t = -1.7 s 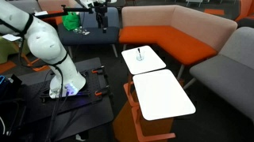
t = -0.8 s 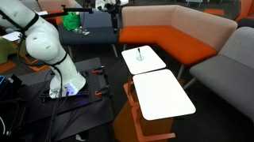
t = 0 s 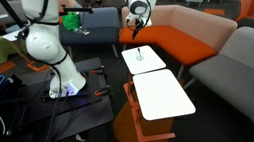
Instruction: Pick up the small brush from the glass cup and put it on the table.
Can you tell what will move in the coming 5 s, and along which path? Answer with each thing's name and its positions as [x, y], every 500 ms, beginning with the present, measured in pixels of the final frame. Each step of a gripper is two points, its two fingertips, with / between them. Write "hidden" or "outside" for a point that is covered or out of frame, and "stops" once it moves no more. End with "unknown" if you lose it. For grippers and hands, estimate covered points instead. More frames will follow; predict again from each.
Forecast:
gripper: [134, 39]/[137, 33] [134, 41]/[139, 37] [136, 44]/[141, 41] [137, 48]/[142, 45] [139, 49]/[142, 47] [138, 50]/[142, 48] [139, 50]/[142, 49] [140, 50]/[143, 49] [140, 50]/[142, 49] [140, 50]/[142, 49] [138, 52]/[143, 49]

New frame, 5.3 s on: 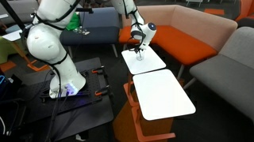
small brush: [140, 54] [141, 53] [142, 52] [142, 52] [142, 52] [142, 52] [142, 52] [142, 52] [142, 51] [142, 49] [142, 45]
gripper: [137, 53]/[142, 51] [138, 52]/[141, 51] [139, 51]/[142, 49] [140, 52]/[143, 50] [140, 51]/[142, 49] [140, 49]/[143, 48] [141, 51]/[144, 49] [142, 52]/[143, 51] [142, 51]/[143, 51] [141, 48]/[142, 48] [142, 43]/[143, 43]

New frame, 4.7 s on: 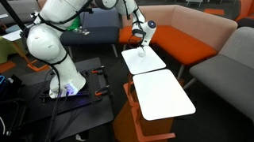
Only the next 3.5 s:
small brush: [142, 47] [142, 43] [138, 54] [137, 61] [137, 64] stops
gripper: [142, 47]/[143, 47] [140, 41]/[141, 41] [136, 52]/[137, 52] [136, 61]/[137, 60] [136, 62]/[137, 62] [134, 62]/[138, 61] [134, 53]/[141, 50] [128, 50]/[135, 46]

